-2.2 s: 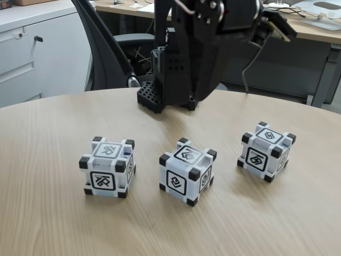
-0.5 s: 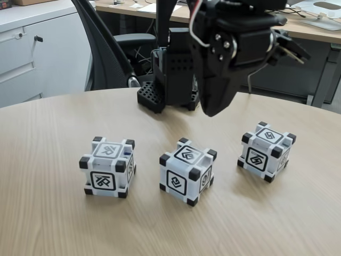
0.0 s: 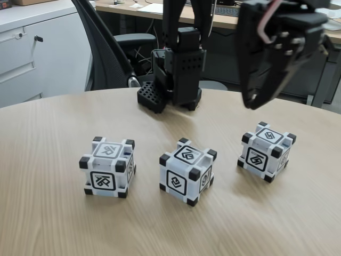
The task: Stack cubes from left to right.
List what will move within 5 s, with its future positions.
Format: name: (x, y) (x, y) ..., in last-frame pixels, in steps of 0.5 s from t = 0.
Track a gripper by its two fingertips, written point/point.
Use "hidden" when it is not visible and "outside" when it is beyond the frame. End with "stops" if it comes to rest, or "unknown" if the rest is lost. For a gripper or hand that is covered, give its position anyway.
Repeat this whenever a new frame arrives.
gripper: (247, 109)/(247, 109) (256, 108)/(256, 108) (253, 115)/(283, 131) (254, 113)/(305, 146) (250, 119)/(297, 158) (253, 122)/(297, 162) (261, 119)/(305, 158) (255, 124)/(294, 167) (244, 129)/(281, 177) (241, 131)/(275, 179) (236, 135)/(263, 176)

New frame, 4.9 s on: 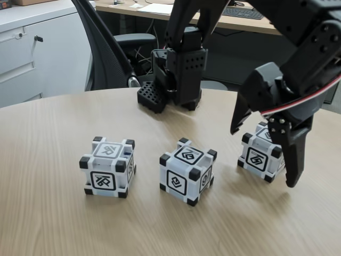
white cube with chain-link symbol: (266, 152) (263, 150) (259, 146) (266, 137) (264, 128) (222, 132) (171, 135) (139, 134) (117, 134) (100, 134) (101, 136)
gripper: (236, 135)/(266, 180) (235, 136)/(259, 169) (239, 138)/(257, 159) (246, 130)/(267, 149) (253, 115)/(278, 132) (197, 124)/(207, 145) (159, 123)/(157, 145) (125, 118)/(114, 139) (107, 122)/(92, 142) (102, 122)/(86, 141) (103, 123)/(86, 143)

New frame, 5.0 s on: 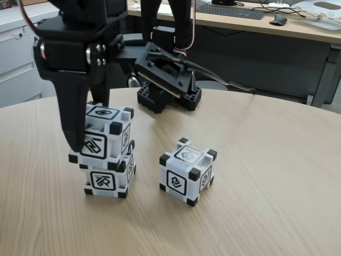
white cube with chain-link symbol: (101, 136) (105, 135) (108, 133) (105, 140) stops
gripper: (103, 123)/(86, 143) (109, 124)/(92, 144) (113, 123)/(99, 143) (119, 122)/(97, 169) (117, 119)/(98, 167) (113, 108)/(92, 149) (146, 105)/(145, 147) (171, 107)/(158, 149) (186, 107)/(166, 148) (190, 117)/(173, 163) (188, 126)/(174, 177)

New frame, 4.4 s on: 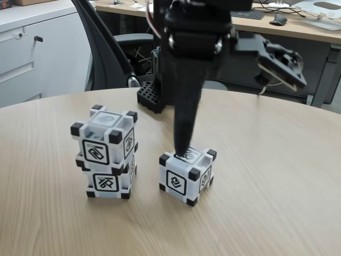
white cube with diamond symbol: (188, 172) (188, 172) (188, 172) (188, 172) (187, 174) (185, 178) (190, 175) (191, 173) (199, 145) (200, 106) (191, 97)
gripper: (191, 114)/(174, 159) (189, 125)/(173, 176) (186, 125)/(175, 176) (186, 135)/(180, 189) (187, 148)/(178, 198) (187, 156)/(179, 205) (186, 161)/(182, 191) (185, 161)/(183, 186) (190, 141)/(191, 162) (192, 105)/(189, 120) (187, 98)/(183, 114)

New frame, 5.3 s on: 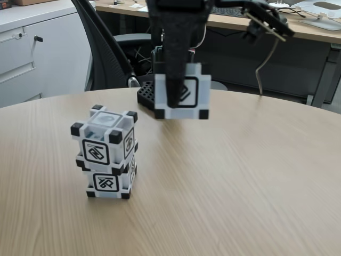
white cube with diamond symbol: (182, 91) (162, 90) (141, 88) (116, 84) (107, 82) (100, 94) stops
gripper: (178, 93)/(173, 107) (163, 92)/(153, 105) (145, 90)/(132, 103) (124, 87)/(108, 99) (115, 85)/(98, 97) (114, 85)/(96, 98) (115, 81)/(84, 106) (156, 87)/(141, 115) (216, 99)/(225, 115) (221, 96)/(221, 97) (221, 96)/(221, 97)

